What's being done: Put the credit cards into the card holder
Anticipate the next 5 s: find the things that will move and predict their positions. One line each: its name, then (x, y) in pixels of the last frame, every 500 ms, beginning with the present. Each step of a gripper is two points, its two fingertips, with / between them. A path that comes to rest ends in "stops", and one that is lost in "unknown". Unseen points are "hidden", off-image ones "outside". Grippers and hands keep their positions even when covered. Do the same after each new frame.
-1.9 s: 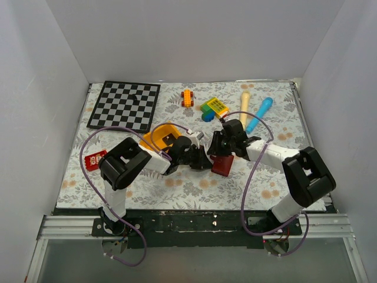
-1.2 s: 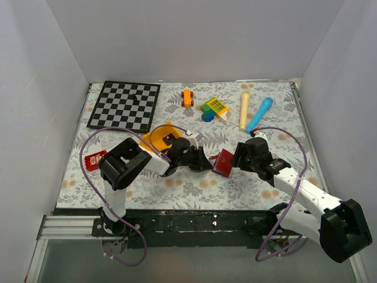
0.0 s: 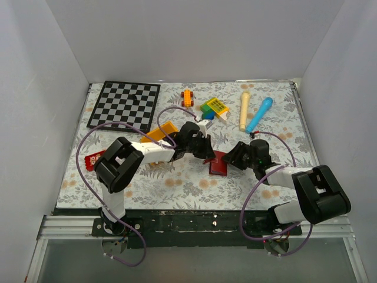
red card holder: (219, 163) (219, 163) (219, 163) (233, 153) (240, 162) (224, 179) (213, 184) stops
robot's left gripper: (214, 156)/(216, 156) (210, 164)/(212, 164) (212, 164)/(213, 164) (195, 153)/(197, 153) (188, 148)/(190, 148) (179, 150)/(181, 149) (178, 151)/(181, 151) (211, 168)/(213, 168) (211, 177)/(212, 177) (210, 182)/(211, 182) (210, 182)/(212, 182)
robot's right gripper: (222, 157)/(228, 160) (220, 156)/(228, 161) (218, 160)/(222, 162) (232, 156)/(232, 156) (243, 161)/(243, 161) (215, 174)/(222, 170) (207, 167)/(216, 165) (239, 173)/(240, 173) (227, 175)/(228, 175) (221, 176)/(221, 176) (218, 177)/(218, 177)

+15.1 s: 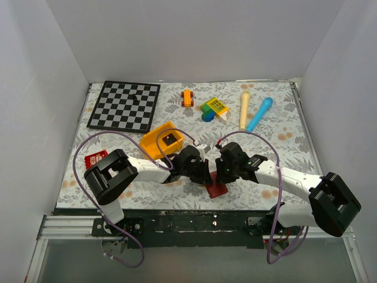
red card holder: (216, 185) (216, 185) (216, 185) (216, 185) (216, 185) (217, 185) (217, 185) (219, 175) (221, 165) (220, 166) (219, 160)
robot's left gripper: (212, 182)/(213, 183) (212, 182)/(213, 183) (212, 182)/(213, 183) (213, 183)/(213, 183) (213, 183)/(214, 183) (213, 183)/(214, 183) (211, 182)/(212, 182) (196, 177)/(204, 176) (205, 175)/(210, 171) (214, 163)/(216, 162) (215, 161)/(216, 161)
robot's right gripper: (216, 181)/(218, 181) (216, 181)/(218, 181) (215, 181)/(217, 180) (217, 180)/(222, 179) (223, 180)/(233, 181) (217, 179)/(222, 179) (220, 178)/(220, 178) (226, 172)/(226, 172) (227, 158)/(227, 158) (225, 158)/(225, 158) (225, 156)/(232, 158)

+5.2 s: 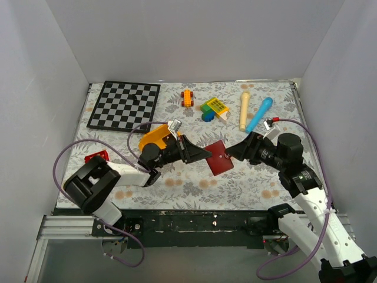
red card holder: (219, 158) (215, 159) (216, 160) (217, 155) (219, 152) (222, 148) (225, 145) (227, 144) (230, 145) stops
robot's left gripper: (212, 153)/(212, 153) (209, 152)/(208, 152) (211, 154)/(211, 154) (212, 150)/(211, 149) (213, 145)/(212, 145) (214, 141)/(214, 141) (218, 139)/(218, 139) (220, 138)/(220, 138) (223, 140)/(222, 140) (225, 140)/(225, 140) (228, 141)/(228, 141)
robot's right gripper: (226, 150)/(236, 152) (223, 149)/(228, 149) (224, 147)/(227, 147) (227, 145)/(232, 145) (229, 137)/(231, 139) stops

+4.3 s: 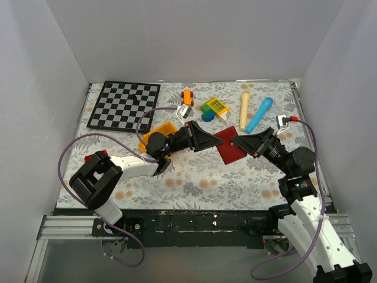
red card holder: (230, 145) (231, 144) (231, 144) (231, 143) (229, 140) (229, 136) (228, 135) (226, 136) stops
robot's left gripper: (224, 140)/(223, 140) (228, 140)/(227, 140) (230, 144)/(230, 144) (224, 138)/(224, 137) (221, 133)/(220, 133) (222, 128)/(221, 128) (224, 129)/(221, 129) (225, 131)/(223, 132) (225, 131)/(224, 132) stops
robot's right gripper: (231, 136)/(232, 136) (231, 136)/(231, 137) (231, 138)/(234, 138) (242, 134)/(248, 135) (237, 133)/(241, 133) (232, 138)/(233, 137) (232, 139)/(232, 139) (230, 139)/(230, 139) (228, 141)/(228, 141) (229, 145)/(230, 143) (234, 141)/(237, 139)

